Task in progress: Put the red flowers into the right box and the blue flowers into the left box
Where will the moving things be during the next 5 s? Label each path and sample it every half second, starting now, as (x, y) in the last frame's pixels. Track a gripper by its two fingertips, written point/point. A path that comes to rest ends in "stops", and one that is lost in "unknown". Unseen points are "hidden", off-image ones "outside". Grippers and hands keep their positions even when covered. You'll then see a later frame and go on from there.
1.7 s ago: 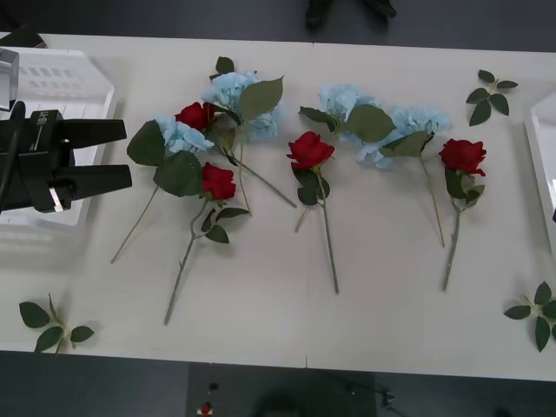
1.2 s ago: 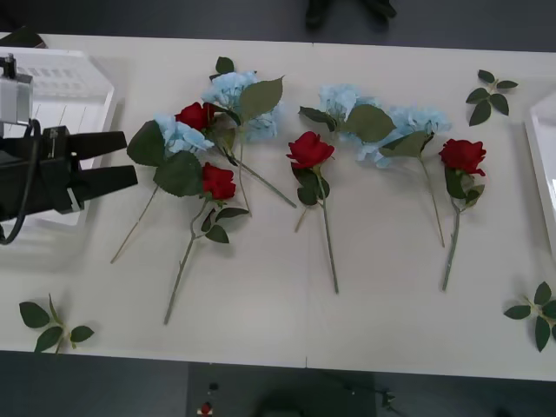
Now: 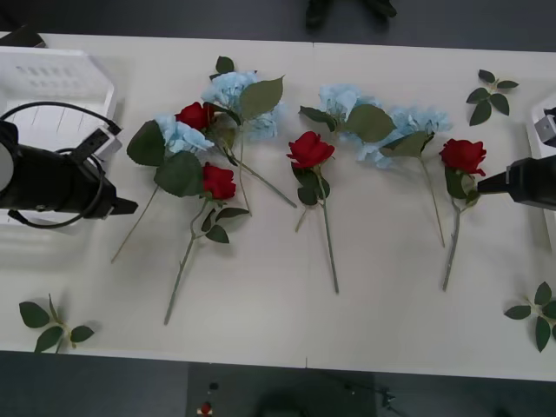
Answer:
blue hydrangea: (167, 167) (167, 167) (167, 166) (175, 165) (125, 118) (75, 97) (52, 114) (33, 127) stops
robot's left gripper: (134, 205)/(106, 177) (168, 217)/(140, 187) (175, 214)/(155, 194) (161, 203)/(161, 203) (132, 159)/(132, 159) outside outside outside (120, 170)/(85, 159) (186, 166)/(153, 163) (197, 130)/(167, 141)
robot's right gripper: (482, 188)/(524, 198) (481, 180)/(525, 188) (459, 190)/(500, 200) (449, 185)/(488, 197) (458, 185)/(468, 188) (464, 187)/(465, 187) (540, 141)/(540, 141) outside outside outside outside

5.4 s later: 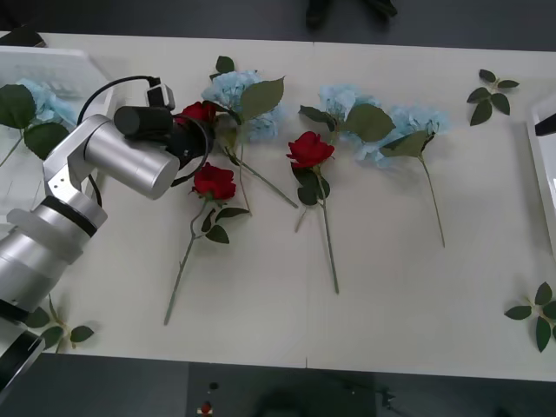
red rose: (219, 142) (219, 142) (214, 146) (212, 148) (195, 139) (166, 125) (156, 129) (157, 144) (159, 159) (157, 164) (156, 163)
blue hydrangea: (408, 148) (408, 148) (408, 148) (408, 148) (410, 146) (413, 142) (409, 125) (401, 98) (393, 71) (347, 60) (304, 69)
robot's left gripper: (211, 134)/(182, 145) (230, 131)/(200, 140) (231, 147)/(203, 152) (219, 151)/(218, 151) (196, 131)/(195, 131) (167, 113)/(167, 114) (158, 125)/(137, 129) (150, 147)/(104, 154) (160, 163)/(116, 172) (124, 160)/(84, 160) (169, 216)/(158, 189)
robot's right gripper: (542, 130)/outside (486, 173)/(526, 160) (413, 181)/(453, 176) (397, 163)/(437, 159) (410, 165)/(421, 163) (416, 163)/(416, 163) (420, 137)/(421, 137) (423, 124)/(423, 124) (407, 100)/(407, 99) (338, 84)/(338, 84) (303, 101)/(303, 101)

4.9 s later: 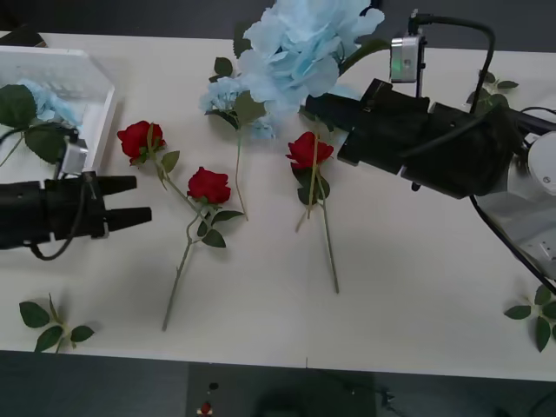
blue hydrangea: (308, 68) (291, 76) (291, 76) (291, 75) (290, 70) (255, 57) (162, 35) hidden (4, 12) (41, 96) (50, 116)
robot's left gripper: (147, 209)/(134, 182) (245, 219)/(242, 197) (279, 219)/(278, 206) (322, 196)/(308, 186) (320, 185)/(317, 184) (313, 175)/(313, 175) (202, 111)/(202, 111) (29, 104)/(29, 104) outside outside (45, 143)/(8, 134)
robot's right gripper: (308, 95)/(308, 95) (292, 106)/(292, 105) (291, 105)/(292, 105) (292, 106)/(292, 106) (289, 100)/(290, 100) (280, 108)/(298, 92) (277, 107)/(304, 86) (296, 115)/(324, 116) (336, 116)/(362, 150) (343, 125)/(373, 161) (315, 110)/(343, 147)

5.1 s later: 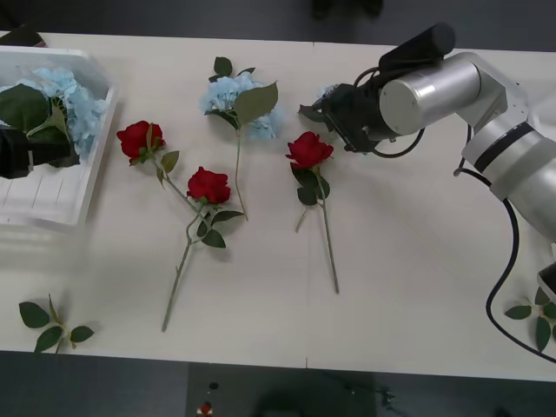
red rose: (156, 163) (156, 163) (156, 163) (156, 163) (154, 164) (156, 158) (162, 146) (162, 139) (142, 105) (148, 87) (182, 87)
blue hydrangea: (345, 130) (345, 130) (345, 133) (346, 132) (355, 96) (358, 68) (353, 48) (382, 50) (420, 91) (460, 171) (463, 213)
red rose: (202, 223) (202, 223) (202, 223) (202, 223) (201, 224) (194, 227) (183, 232) stops
red rose: (314, 187) (314, 187) (316, 187) (316, 183) (330, 163) (347, 178) (354, 214) stops
robot's left gripper: (68, 149)/(30, 140) (148, 158)/(109, 171) (169, 173)/(129, 187) (160, 146)/(121, 159) (169, 167)/(141, 173) (158, 166)/(158, 166) (164, 149)/(163, 149) (167, 141)/(166, 141) (148, 107)/(148, 107) (157, 98)/(157, 98) (203, 97)/(203, 97)
robot's right gripper: (316, 107)/(345, 143) (324, 123)/(355, 152) (332, 139)/(346, 152) (336, 142)/(336, 142) (349, 99)/(349, 99) (358, 91)/(358, 91) (346, 58)/(346, 58) (379, 61)/(379, 61) (405, 107)/(405, 107) (476, 176)/(480, 175) (441, 192)/(473, 182)

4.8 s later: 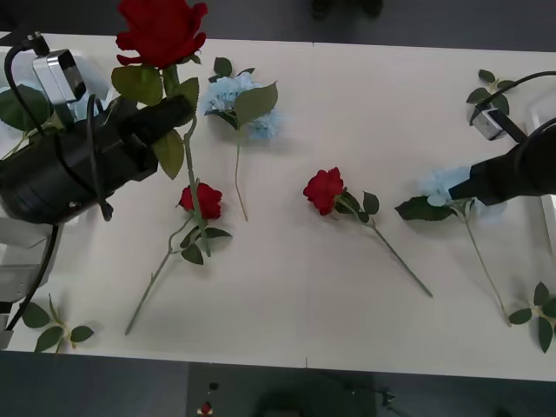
red rose: (165, 83) (208, 93) (228, 82) (252, 70) (294, 56) (327, 63) (336, 62) (339, 60) (334, 59) (358, 59) (473, 62)
robot's left gripper: (185, 100)/(185, 99) (230, 104)/(230, 104) (237, 100)/(237, 100) (260, 69)/(260, 68) (311, 50)/(310, 50) (341, 63)/(341, 63) (359, 48)/(359, 48) (358, 52)/(357, 52) (357, 51)/(342, 49) (259, 86)/(249, 70) (125, 155)/(128, 135)
robot's right gripper: (453, 193)/(474, 185) (432, 168)/(451, 158) (447, 206)/(440, 169) (410, 251)/(403, 209) (360, 222)/(360, 184) (353, 200)/(358, 166) (322, 201)/(336, 172) (312, 176)/(317, 168) (314, 172)/(314, 172) (331, 163)/(331, 163) (453, 145)/(454, 145)

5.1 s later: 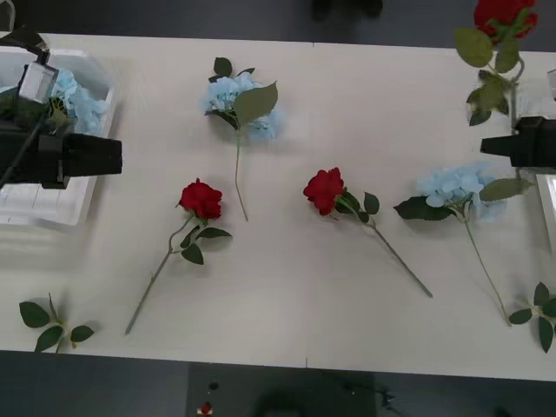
red rose: (500, 63) hidden hidden hidden (550, 139) stops
red rose: (187, 235) (187, 235) (187, 235) (187, 235) (186, 234) (183, 228) (188, 193) (206, 103) (227, 91) (279, 89) (326, 84)
robot's left gripper: (120, 163)/(121, 149) (152, 169)/(126, 159) (195, 222)/(161, 199) (189, 235)/(155, 212) (190, 239)/(158, 219) (184, 230)/(179, 227) (175, 187)/(175, 187) (194, 97)/(194, 97) (230, 100)/(230, 100) (282, 103)/(282, 103) (339, 85)/(339, 85)
robot's right gripper: (484, 145)/(484, 145) outside outside outside outside (503, 205)/(535, 192) (463, 234)/(496, 214) (440, 234)/(477, 221) (459, 212)/(489, 206) (447, 227)/(454, 205) (411, 230)/(411, 199)

